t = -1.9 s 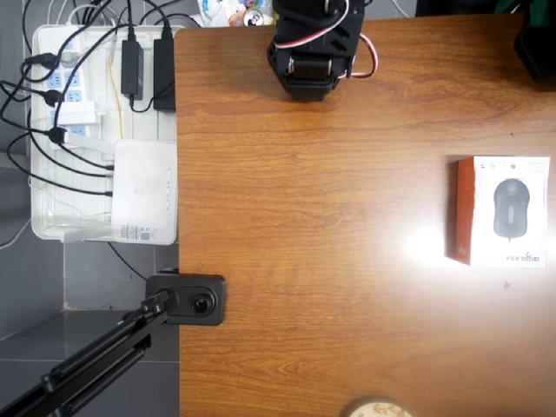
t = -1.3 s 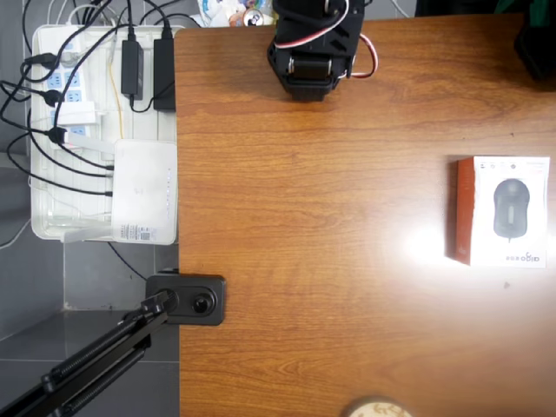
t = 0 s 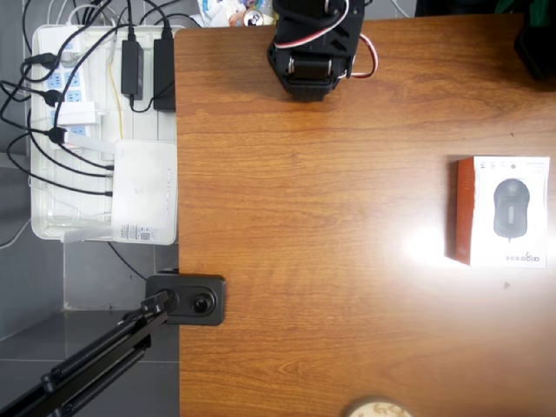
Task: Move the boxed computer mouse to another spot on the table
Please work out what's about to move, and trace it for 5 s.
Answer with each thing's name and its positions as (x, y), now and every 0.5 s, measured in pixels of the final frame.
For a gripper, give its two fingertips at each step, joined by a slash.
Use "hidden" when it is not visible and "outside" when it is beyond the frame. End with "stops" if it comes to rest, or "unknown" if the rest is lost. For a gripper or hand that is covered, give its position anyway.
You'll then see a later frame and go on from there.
white and orange mouse box: (503, 211) (503, 211) (503, 211) (503, 211) (503, 211) (503, 211) (503, 211) (503, 211) (503, 211) (480, 255) (440, 328)
black robot gripper: outside outside outside outside outside outside (515, 214)/(544, 213) (496, 212)/(546, 211) (477, 210)/(548, 208) (444, 243)/(525, 244) (403, 299)/(485, 306)

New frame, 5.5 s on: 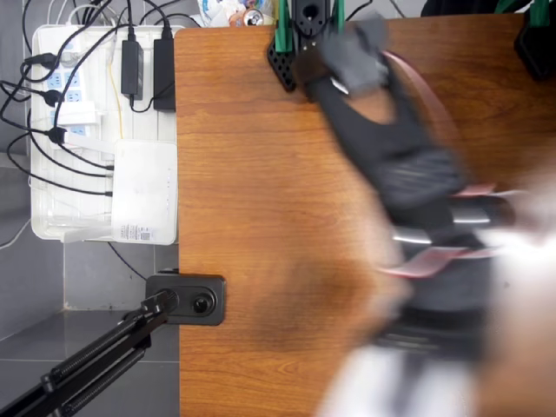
white and orange mouse box: (401, 401) (267, 222) (267, 190) (266, 185) stops
black robot gripper: (361, 354)/(445, 368) (255, 188)/(303, 227) (254, 162)/(300, 199) (241, 141)/(299, 195) (245, 150)/(305, 206) (309, 269)/(333, 280) (334, 347)/(343, 349) outside outside outside outside

